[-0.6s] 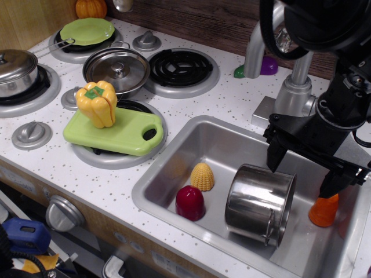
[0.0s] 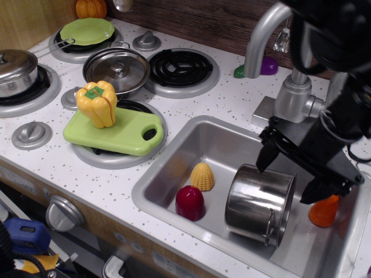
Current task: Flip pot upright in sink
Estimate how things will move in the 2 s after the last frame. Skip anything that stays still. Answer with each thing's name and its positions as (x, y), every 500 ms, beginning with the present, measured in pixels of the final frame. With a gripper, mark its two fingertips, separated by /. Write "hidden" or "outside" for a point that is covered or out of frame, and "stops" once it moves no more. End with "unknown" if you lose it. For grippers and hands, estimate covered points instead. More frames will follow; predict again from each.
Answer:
steel pot: (260, 204) (260, 204) (259, 204) (252, 202) (260, 208)
black robot gripper: (260, 172)/(301, 202) (259, 179)/(291, 215) (247, 179)/(279, 214) (237, 171)/(258, 184) (229, 184)/(241, 192)

